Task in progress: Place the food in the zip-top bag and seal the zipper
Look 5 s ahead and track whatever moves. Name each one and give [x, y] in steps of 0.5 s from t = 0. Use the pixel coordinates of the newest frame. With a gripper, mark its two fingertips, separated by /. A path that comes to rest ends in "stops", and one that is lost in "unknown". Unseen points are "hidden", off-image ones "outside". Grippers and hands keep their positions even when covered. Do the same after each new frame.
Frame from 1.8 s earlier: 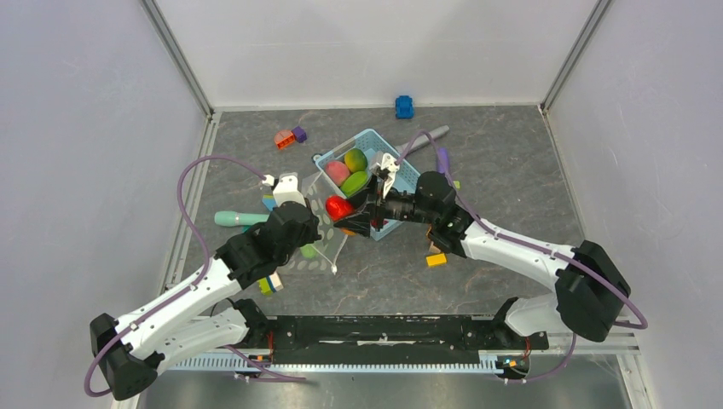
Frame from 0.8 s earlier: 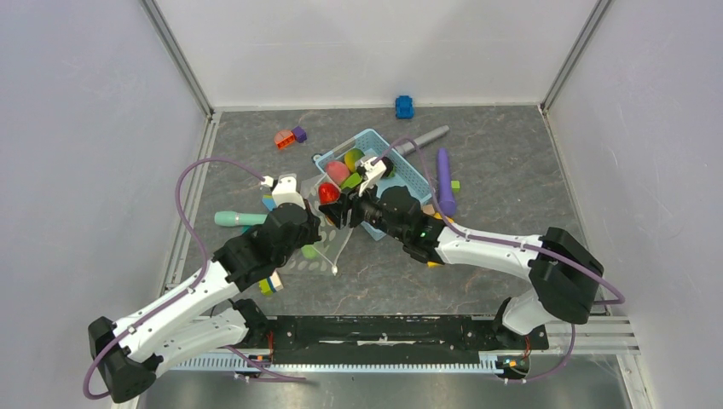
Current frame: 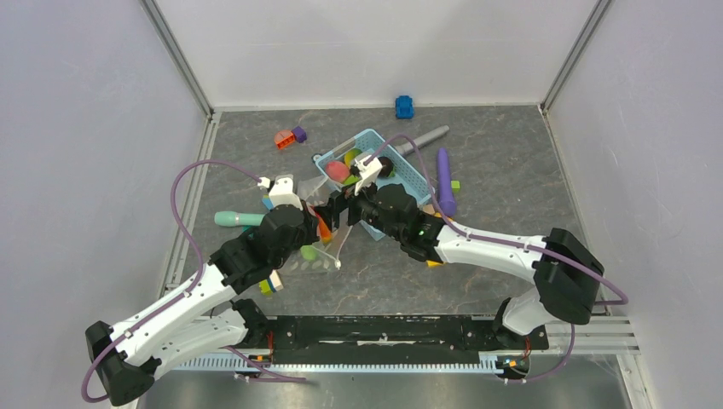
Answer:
red chili pepper: hidden [372, 219] [372, 219] [372, 219] [372, 219] [372, 218] [376, 211] [378, 204] [375, 199] [371, 199] [366, 209]
green starfruit: [354, 184] [354, 184] [354, 184] [354, 184] [354, 184] [354, 184] [357, 181] [362, 177] [368, 175] [370, 181] [374, 189]
robot's right gripper: [316, 206]/[342, 188] [349, 186]/[379, 168] [368, 189]/[391, 170] [370, 206]/[389, 189] [370, 214]/[386, 197] [369, 220]/[384, 204] [377, 215]/[391, 201] [382, 211]/[386, 207] [377, 204]/[381, 199] [375, 208]/[379, 202] [373, 221]/[375, 215]

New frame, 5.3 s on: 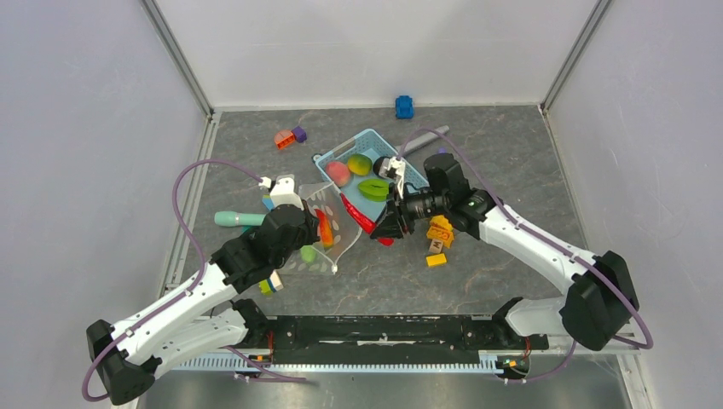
red chili pepper: [364, 221] [344, 224] [334, 228] [323, 243] [316, 252] [314, 250] stops
robot's right gripper: [370, 236]/[371, 230] [348, 234]/[350, 231] [329, 216]/[336, 215] [322, 211]/[337, 208] [339, 194]/[353, 179] [371, 187]/[393, 164] [374, 201]/[393, 177] [374, 203]/[392, 180] [373, 204]/[388, 184] [373, 201]/[383, 189] [377, 197]/[389, 186]

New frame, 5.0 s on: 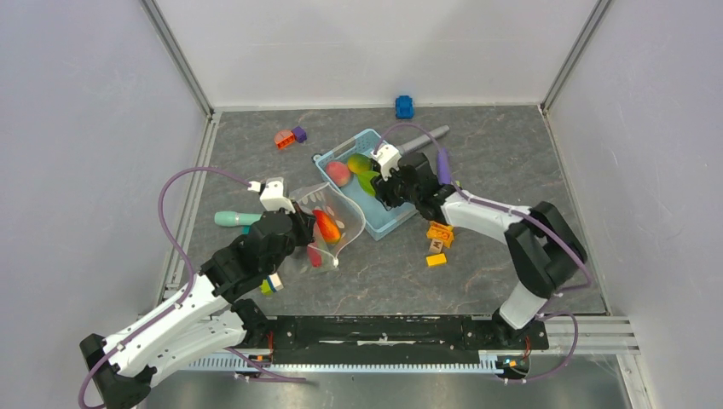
red-orange toy fruit: [327, 226] [327, 226] [327, 226] [327, 226] [327, 226] [326, 228] [325, 230] [323, 230] [318, 228] [313, 227] [311, 227]
green starfruit: [369, 182] [365, 192] [357, 203] [337, 209] [330, 206] [330, 219] [331, 232] [329, 233] [325, 232] [320, 231] [319, 232]
robot's left gripper: [314, 216]/[314, 216] [314, 216]/[314, 216] [314, 216]/[314, 216] [314, 216]/[314, 216] [314, 216]/[314, 216] [316, 217]/[316, 217] [315, 217]/[315, 217] [313, 216]/[313, 216] [303, 215]/[303, 215] [298, 213]/[298, 213] [295, 213]/[295, 213]
robot's right gripper: [377, 195]/[389, 184] [377, 196]/[389, 185] [360, 222]/[367, 207] [341, 223]/[350, 208] [338, 221]/[351, 207] [330, 216]/[347, 202] [320, 220]/[344, 196] [346, 203]/[375, 179] [378, 178]/[410, 167] [377, 172]/[408, 171] [377, 167]/[403, 173]

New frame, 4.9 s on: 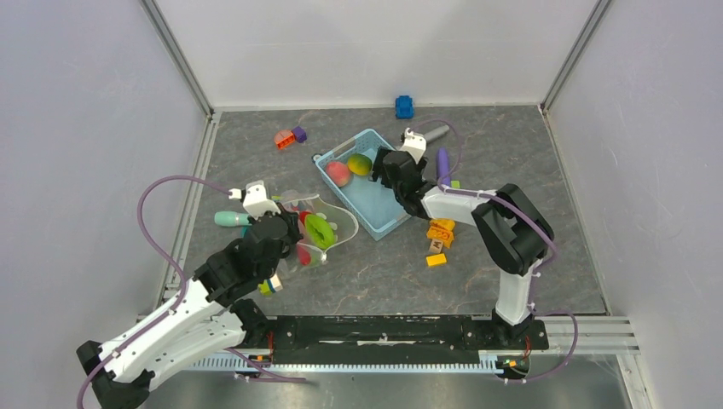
dark purple mangosteen: hidden hidden hidden [392, 168] [372, 179] [344, 216] [329, 225] [322, 224] [328, 229] [330, 240] [331, 249]
robot's right gripper: [377, 166]/[404, 172] [376, 164]/[401, 171] [378, 162]/[396, 168] [386, 166]/[402, 172] [376, 175]/[392, 171] [344, 232]/[349, 213] [318, 227]/[330, 210] [319, 230]/[333, 214] [327, 237]/[340, 219] [325, 239]/[346, 213] [344, 227]/[369, 205]

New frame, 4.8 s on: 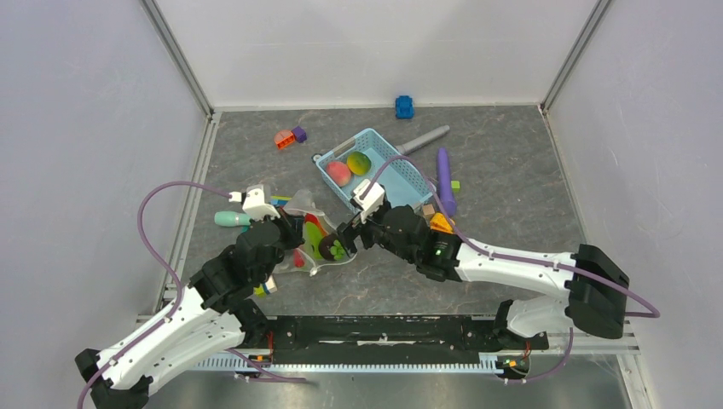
clear zip-top bag: [312, 236] [312, 236] [312, 236] [312, 235] [310, 229] [306, 216] [306, 223] [306, 232] stops
red-orange toy fruit: [317, 227] [317, 228] [317, 228] [317, 227] [317, 217] [318, 201] [315, 219] [304, 228] stops
red chili pepper: [295, 247] [293, 246] [293, 246] [293, 244] [297, 230] [307, 214] [302, 229] [290, 236] stops
dark purple mangosteen: [331, 247] [330, 252] [330, 252] [329, 251] [322, 246] [313, 239] [311, 247] [302, 255] stops
light green toy vegetable: hidden hidden hidden hidden hidden [317, 238] [316, 238] [303, 245] stops
robot's left gripper: [302, 216]/[302, 216] [302, 216]/[302, 216] [302, 216]/[302, 216] [303, 216]/[303, 216] [304, 217]/[304, 217] [289, 218]/[289, 218] [285, 223]/[285, 223] stops
robot's right gripper: [334, 231]/[358, 205] [350, 241]/[371, 221] [357, 254]/[374, 233] [349, 251]/[357, 241] [333, 227]/[333, 227] [333, 185]/[333, 185] [331, 203]/[331, 203] [343, 216]/[346, 211] [339, 207]/[354, 178] [359, 172]/[386, 152] [352, 155]/[381, 144]

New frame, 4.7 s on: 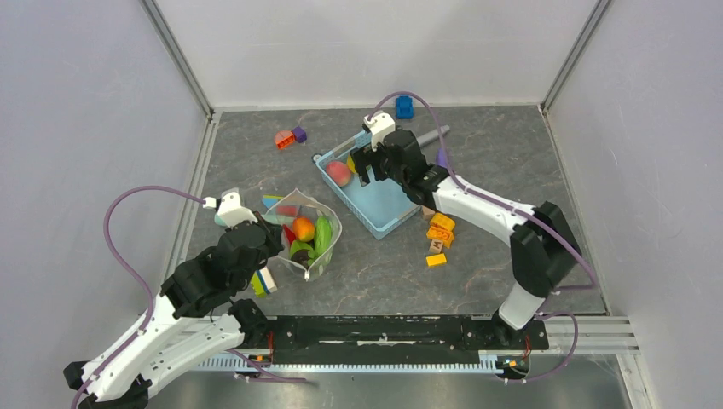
green-yellow round fruit: [358, 163] [358, 163] [360, 163] [364, 163] [350, 177] [320, 210] [317, 213] [313, 222] [310, 212] [318, 232] [319, 236]
robot's right gripper: [357, 167]/[385, 151] [352, 156]/[381, 149] [352, 161]/[379, 158] [358, 163]/[377, 161] [351, 151]/[368, 141] [319, 221]/[323, 197] [312, 223]/[319, 198] [314, 233]/[315, 204] [305, 223]/[311, 199] [306, 225]/[319, 190] [314, 220]/[328, 183]

